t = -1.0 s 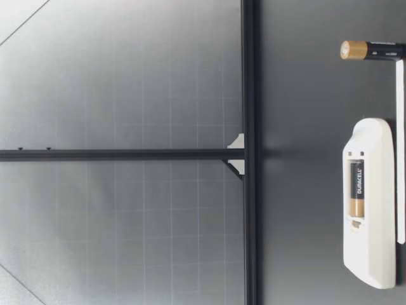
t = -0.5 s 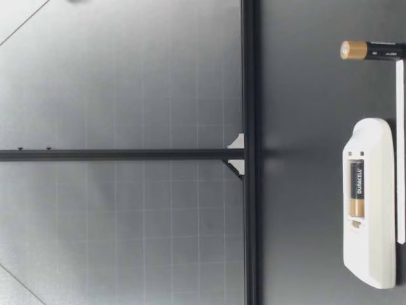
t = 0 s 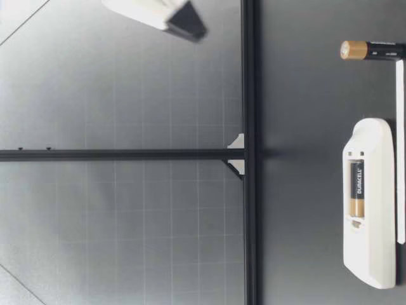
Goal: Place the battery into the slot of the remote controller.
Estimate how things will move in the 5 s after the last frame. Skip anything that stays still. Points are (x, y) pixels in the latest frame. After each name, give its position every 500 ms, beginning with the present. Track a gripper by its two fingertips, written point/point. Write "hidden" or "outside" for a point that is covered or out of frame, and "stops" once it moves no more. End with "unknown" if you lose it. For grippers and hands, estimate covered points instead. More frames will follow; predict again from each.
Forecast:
black and copper AA battery: (373, 51) (373, 51) (373, 51) (373, 51) (372, 52) (333, 80) (286, 133) (311, 158) (325, 166) (343, 176) (353, 183)
robot's left gripper: outside outside outside outside outside outside outside (299, 280)/(299, 280) (333, 281)/(333, 281) (336, 279)/(336, 279) (336, 279)/(336, 279)
robot's right gripper: (164, 30)/(164, 31) (248, 38)/(234, 54) (303, 45)/(280, 61) (332, 44)/(304, 61) (333, 47)/(313, 58) (296, 65)/(288, 70) (224, 123)/(220, 125) (275, 138)/(268, 138) (288, 146)/(281, 146) (307, 156)/(299, 156) (325, 160)/(316, 159)

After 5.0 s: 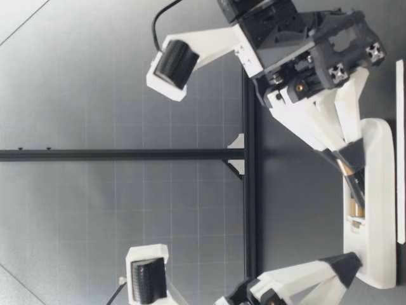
black and copper AA battery: (353, 183) (351, 180) (355, 182) (360, 184) (360, 185) (360, 185) (360, 186) (362, 188) stops
robot's left gripper: (336, 279)/(336, 279) (336, 279)/(336, 279) (336, 279)/(336, 279) (336, 279)/(336, 279) (335, 278)/(335, 278) (336, 279)/(336, 279) (337, 280)/(337, 280) (335, 277)/(335, 277) (297, 219)/(297, 219) (337, 198)/(337, 198) (293, 196)/(293, 196)
robot's right gripper: (325, 160)/(316, 159) (322, 158)/(308, 157) (281, 170)/(268, 164) (246, 137)/(251, 133) (293, 139)/(296, 137) (301, 146)/(303, 144) (313, 158)/(315, 155) (318, 149)/(320, 146) (253, 124)/(254, 123) (253, 113)/(255, 111) (214, 114)/(215, 113)

